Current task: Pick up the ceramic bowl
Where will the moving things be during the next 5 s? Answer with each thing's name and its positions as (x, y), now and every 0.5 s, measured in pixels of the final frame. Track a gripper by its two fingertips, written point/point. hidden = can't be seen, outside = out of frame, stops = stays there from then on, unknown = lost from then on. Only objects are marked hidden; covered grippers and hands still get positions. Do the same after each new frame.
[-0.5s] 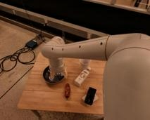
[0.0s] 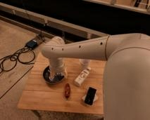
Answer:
robot's right gripper: (53, 79)/(67, 77) (53, 79)/(67, 77) (53, 79)/(67, 77) (53, 79)/(67, 77) (54, 78)/(68, 77) (58, 75)/(71, 72) (60, 75)/(72, 73) (60, 75)/(72, 74) (61, 74)/(72, 74) (59, 75)/(70, 75) (61, 75)/(67, 75)

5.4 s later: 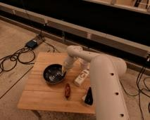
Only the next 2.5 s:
black ceramic bowl: (54, 74) (54, 74) (52, 71) (51, 71) (50, 70) (50, 69)
robot's right gripper: (64, 75)/(64, 75) (63, 74)/(64, 74) (62, 72)/(62, 72) (60, 70)/(61, 70) stops

